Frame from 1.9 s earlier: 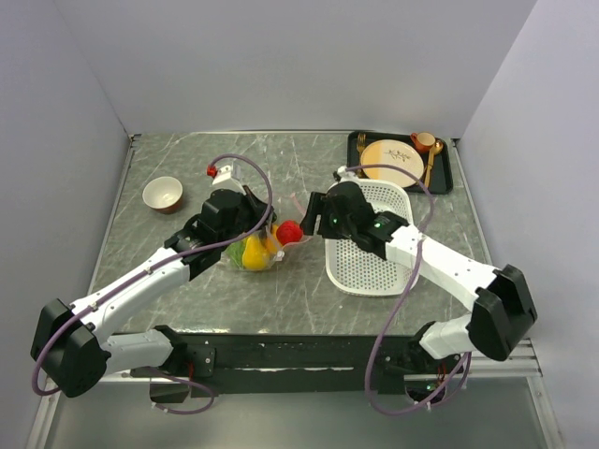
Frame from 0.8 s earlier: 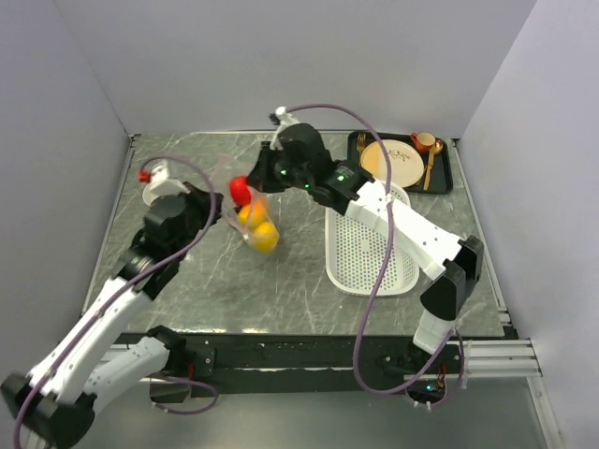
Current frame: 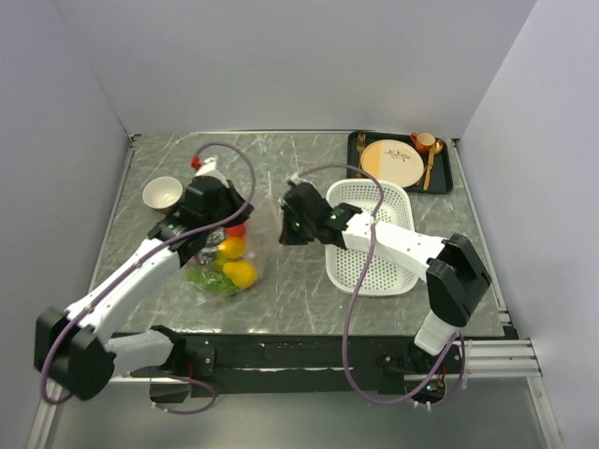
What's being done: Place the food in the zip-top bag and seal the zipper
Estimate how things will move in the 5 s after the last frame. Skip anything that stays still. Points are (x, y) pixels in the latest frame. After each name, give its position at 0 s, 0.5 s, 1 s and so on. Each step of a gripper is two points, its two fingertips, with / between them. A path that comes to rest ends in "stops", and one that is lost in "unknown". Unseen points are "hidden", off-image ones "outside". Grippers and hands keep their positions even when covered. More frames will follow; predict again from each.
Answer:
clear zip-top bag of toy food: (231, 251) (251, 259) stops
robot's left gripper: (252, 207)/(252, 207) (283, 234)/(295, 233) (255, 240)/(276, 237) (255, 272)/(274, 267) (275, 292)/(293, 286) (282, 286)/(300, 276) (279, 292)/(291, 280) (290, 288)/(298, 274) (292, 286)/(297, 272) (292, 281)/(294, 276) (292, 277)/(292, 277)
robot's right gripper: (281, 239)/(282, 239) (307, 233)/(308, 234) (308, 236)/(322, 239) (296, 240)/(316, 245) (302, 245)/(302, 245) (301, 245)/(301, 245) (301, 244)/(301, 244) (301, 244)/(302, 244) (301, 244)/(301, 244) (301, 246)/(301, 246) (300, 246)/(310, 248)

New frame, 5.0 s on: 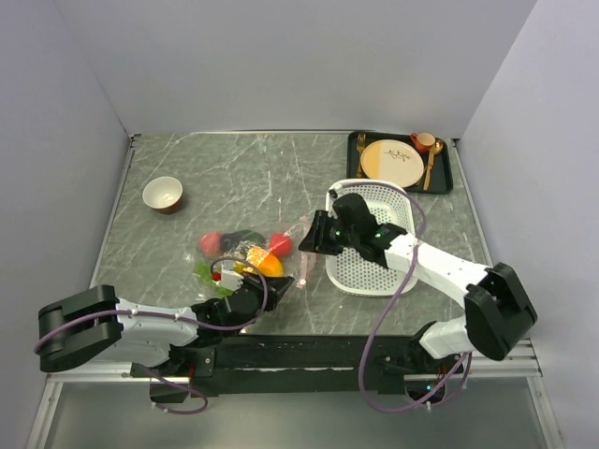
robot's left gripper: (292, 277)/(292, 277) (287, 276)/(287, 276) (284, 276)/(284, 276) (284, 277)/(284, 277) (285, 277)/(285, 277) (285, 277)/(285, 277) (285, 278)/(286, 274) (289, 277)/(289, 277) (288, 280)/(288, 280) (282, 281)/(282, 281) (278, 282)/(278, 282)
robot's right gripper: (300, 246)/(309, 248) (310, 267)/(323, 271) (301, 278)/(312, 283) (296, 281)/(305, 285) (293, 279)/(296, 280) (292, 280)/(296, 281) (293, 280)/(294, 280) (293, 279)/(294, 279) (293, 276)/(294, 277) (291, 274)/(292, 274) (292, 270)/(293, 270)

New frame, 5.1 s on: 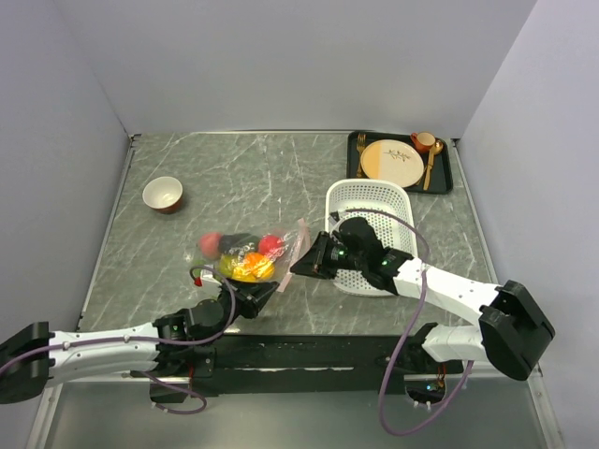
robot's left gripper: (277, 283)/(277, 283) (270, 286)/(270, 286) (261, 285)/(261, 285) (254, 282)/(254, 282) (247, 281)/(247, 281) (246, 280)/(246, 280) (246, 280)/(246, 280) (247, 280)/(247, 280) (257, 286)/(262, 276) (236, 267)/(244, 252) (216, 264)/(232, 249)
robot's right gripper: (293, 268)/(294, 268) (297, 261)/(298, 262) (302, 256)/(303, 257) (305, 247)/(306, 247) (309, 238)/(310, 238) (315, 226)/(316, 226) (314, 225)/(315, 226) (314, 215)/(319, 220) (327, 211)/(341, 221) (305, 253)/(321, 262) (295, 254)/(314, 262)

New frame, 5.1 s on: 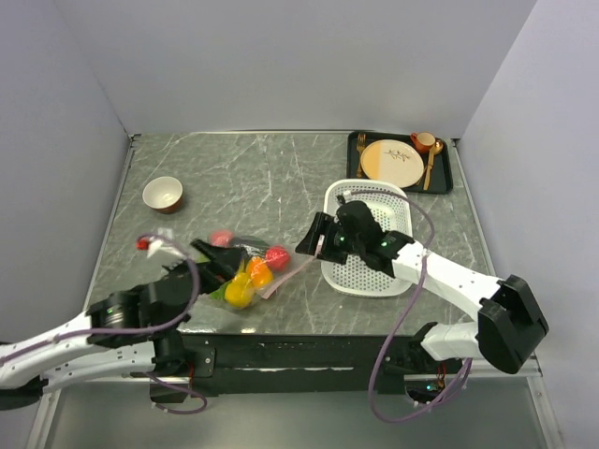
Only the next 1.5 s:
robot's left gripper: (222, 261)/(244, 248) (208, 210)/(235, 196) (194, 195)/(225, 184) (176, 209)/(208, 197)
robot's right gripper: (297, 249)/(317, 255) (337, 219)/(363, 227) (410, 203)/(437, 221) (418, 208)/(446, 224)

